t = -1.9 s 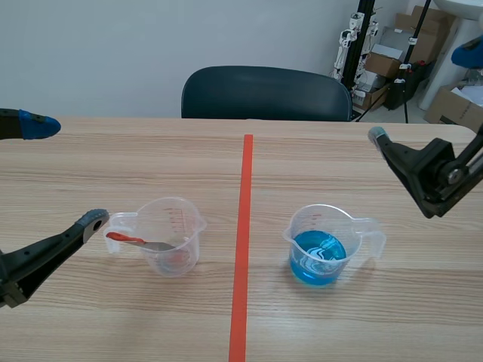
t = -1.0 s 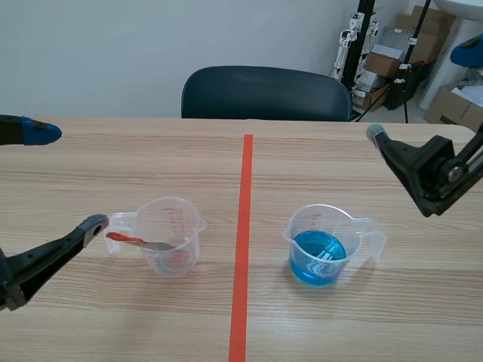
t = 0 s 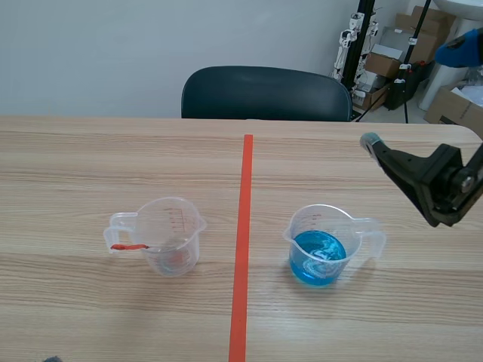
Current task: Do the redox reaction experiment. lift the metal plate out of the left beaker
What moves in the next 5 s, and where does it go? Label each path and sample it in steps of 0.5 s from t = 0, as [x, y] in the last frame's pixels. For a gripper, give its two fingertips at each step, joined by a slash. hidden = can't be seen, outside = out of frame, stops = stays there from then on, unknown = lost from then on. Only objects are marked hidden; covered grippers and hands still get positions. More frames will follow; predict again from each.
robot's left gripper: outside outside outside [4, 331]/outside [26, 306]/[88, 348] stops
robot's right gripper: [376, 135]/[450, 56] [368, 176]/[423, 95] [364, 188]/[400, 94] [319, 210]/[347, 115] [278, 241]/[299, 156] [222, 264]/[237, 178] [178, 285]/[187, 199] [153, 293]/[162, 206] [151, 289]/[159, 210] [156, 262]/[161, 227] [147, 257]/[149, 230]

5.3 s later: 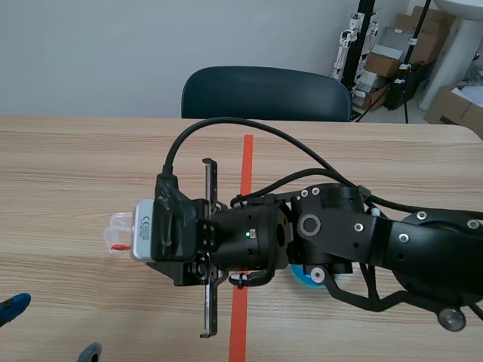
metal plate with red ribbon: [152, 248] [154, 236] [156, 223] [158, 210] [153, 181] [149, 141] [149, 130] [149, 129] [136, 112] stops
robot's right gripper: [148, 248]/[149, 238] [149, 244]/[149, 242] [155, 221]/[156, 219] [155, 195]/[156, 194] [148, 156]/[149, 155] [143, 103]/[145, 102] [144, 95]/[145, 94] [150, 94]/[151, 93] [124, 71]/[126, 71] stops

